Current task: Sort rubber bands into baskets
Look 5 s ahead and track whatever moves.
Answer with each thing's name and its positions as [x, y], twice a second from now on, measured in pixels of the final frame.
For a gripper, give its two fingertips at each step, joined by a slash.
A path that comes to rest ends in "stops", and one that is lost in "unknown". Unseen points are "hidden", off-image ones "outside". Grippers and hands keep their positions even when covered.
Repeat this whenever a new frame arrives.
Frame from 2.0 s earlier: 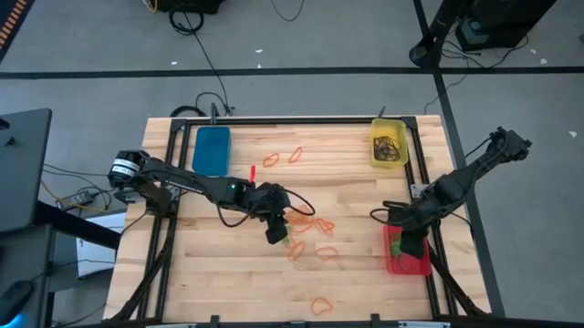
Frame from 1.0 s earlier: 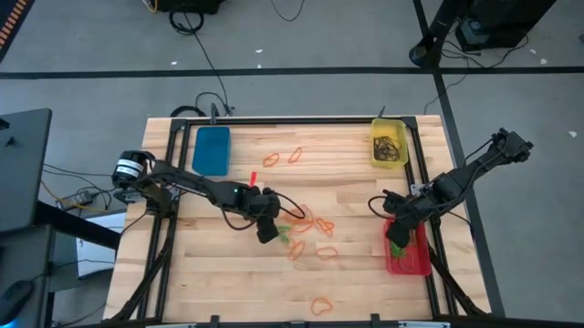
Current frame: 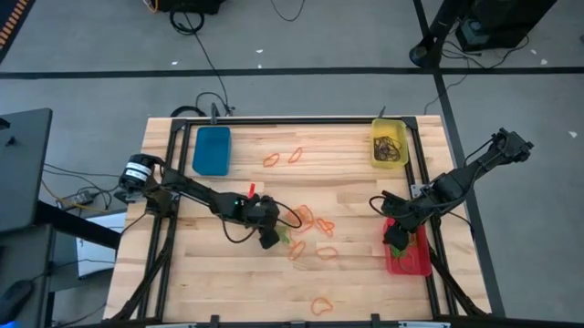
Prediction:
green rubber band: [283, 231] [282, 224] [294, 220] [302, 216] [304, 217] [307, 232] [303, 240] [302, 241] [302, 241] [312, 237] [341, 244]
robot's left gripper: [270, 223]/[272, 227] [277, 218]/[277, 218] [295, 214]/[295, 214] [299, 210]/[299, 210] [299, 211]/[299, 211] [300, 214]/[301, 219] [298, 219]/[300, 224] [292, 214]/[295, 218] [291, 214]/[294, 218] [290, 214]/[293, 218] [277, 219]/[280, 224]
robot's right gripper: [384, 243]/[390, 235] [366, 246]/[369, 238] [327, 232]/[330, 224] [297, 220]/[298, 217] [299, 224]/[299, 224] [309, 233]/[309, 233] [328, 244]/[328, 244] [316, 241]/[316, 233] [311, 251]/[309, 237] [313, 243]/[312, 240] [344, 238]/[344, 238]

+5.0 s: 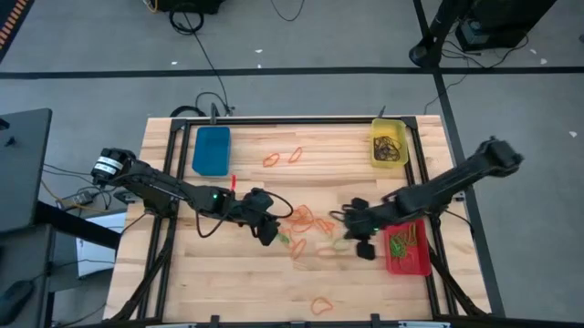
green rubber band: [341, 244] [396, 247] stops
green rubber band: [285, 239] [285, 239] [285, 239] [285, 239] [285, 239] [285, 239] [285, 239] [284, 239] [284, 237] [291, 229] [300, 222]
robot's left gripper: [277, 219]/[280, 224] [278, 228]/[280, 234] [273, 235]/[273, 242] [276, 236]/[277, 243] [277, 232]/[278, 238] [277, 239]/[277, 240] [277, 232]/[278, 235] [283, 227]/[282, 235] [280, 235]/[280, 236] [279, 235]/[279, 235] [297, 217]/[297, 217]
robot's right gripper: [344, 238]/[344, 238] [407, 246]/[407, 246] [421, 245]/[424, 238] [416, 248]/[421, 240] [409, 251]/[414, 243] [405, 250]/[409, 243] [404, 250]/[408, 242] [404, 254]/[408, 247] [403, 254]/[408, 247] [386, 241]/[391, 235] [346, 244]/[350, 238]

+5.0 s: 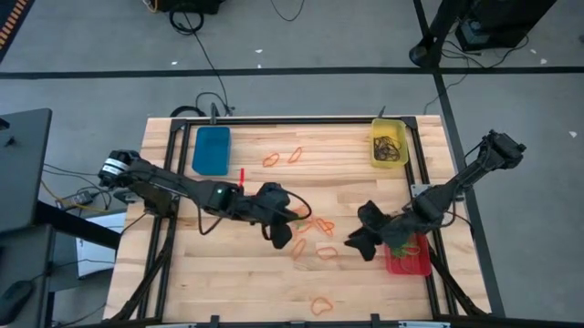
green rubber band: [300, 222] [314, 219] [317, 217] [316, 212] [328, 213] [369, 229] [397, 241] stops
robot's left gripper: [297, 217]/[297, 217] [312, 212]/[312, 212] [313, 211]/[313, 211] [315, 203]/[315, 203] [311, 193]/[313, 196] [300, 195]/[304, 200] [303, 209]/[306, 215] [291, 217]/[294, 223] [279, 179]/[281, 186] [266, 162]/[269, 167] [267, 163]/[269, 168]
robot's right gripper: [346, 244]/[350, 238] [328, 226]/[328, 219] [321, 212]/[321, 203] [317, 209]/[316, 200] [324, 207]/[324, 207] [379, 227]/[379, 227] [417, 234]/[418, 233] [409, 228]/[418, 221] [366, 220]/[373, 216] [336, 173]/[338, 165] [331, 148]/[335, 141]

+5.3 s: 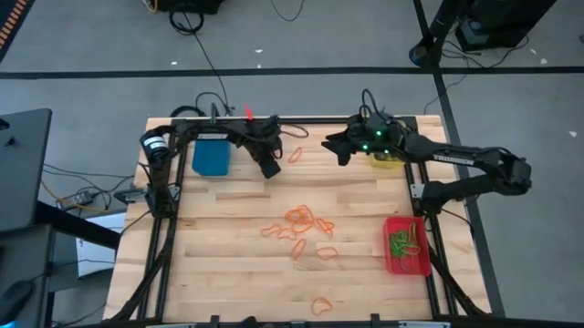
robot's left gripper: [271, 164]/[271, 165] [253, 143]/[253, 143] [225, 145]/[225, 145] [220, 153]/[221, 155] [215, 150]/[220, 154] [214, 151]/[219, 155] [216, 151]/[221, 155] [215, 151]/[220, 155] [215, 152]/[220, 156] stops
robot's right gripper: [322, 144]/[326, 139] [306, 150]/[310, 146] [290, 155]/[295, 150] [297, 159]/[299, 151] [301, 157]/[300, 150] [305, 153]/[305, 151] [296, 163]/[293, 157] [294, 163]/[293, 158] [284, 151]/[288, 148] [288, 166]/[292, 164] [297, 164]/[301, 162]

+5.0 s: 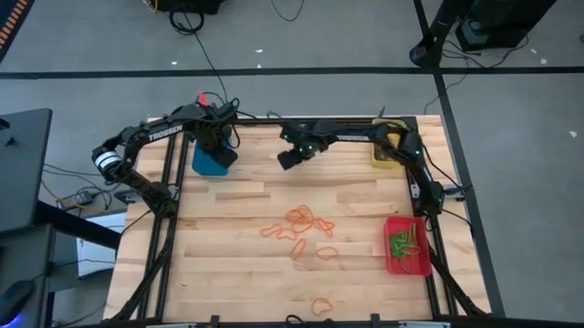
robot's left gripper: [214, 155]/[219, 159] [216, 154]/[221, 158] [223, 155]/[228, 159] [259, 159]/[262, 162] [281, 158]/[283, 162] [290, 154]/[290, 157] [290, 151]/[291, 155] stops
robot's right gripper: [296, 161]/[300, 160] [297, 158]/[300, 157] [307, 179]/[309, 177] [298, 181]/[298, 181] [291, 163]/[291, 163] [296, 156]/[296, 156] [295, 160]/[295, 160] [295, 160]/[295, 160] [295, 160]/[295, 160] [291, 159]/[291, 159] [289, 159]/[289, 159]

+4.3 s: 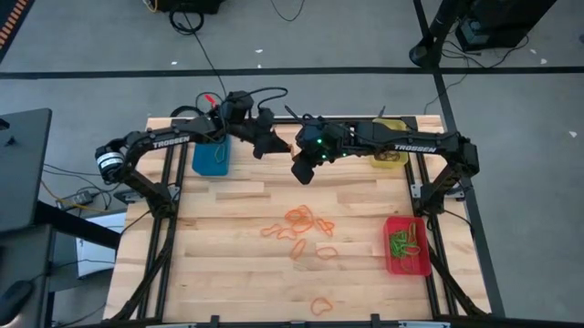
orange rubber band: [293, 151] [292, 152] [292, 154] [289, 156] [288, 155] [285, 156] [288, 152] [287, 149] [286, 146] [285, 148] [287, 137]
robot's left gripper: [290, 149]/[290, 151] [291, 149]/[290, 152] [290, 153]/[290, 153] [289, 153]/[287, 155] [292, 147]/[289, 152] [291, 149]/[291, 149] [280, 150]/[278, 152] [285, 142]/[283, 144] [281, 124]/[280, 125] [284, 132]/[280, 136] [284, 135]/[281, 139]
robot's right gripper: [294, 160]/[294, 160] [289, 158]/[289, 158] [289, 159]/[289, 159] [290, 160]/[290, 160] [290, 159]/[290, 159] [289, 155]/[289, 154] [290, 148]/[290, 148] [286, 146]/[286, 146] [286, 145]/[286, 145] [287, 143]/[287, 142] [288, 131]/[288, 131]

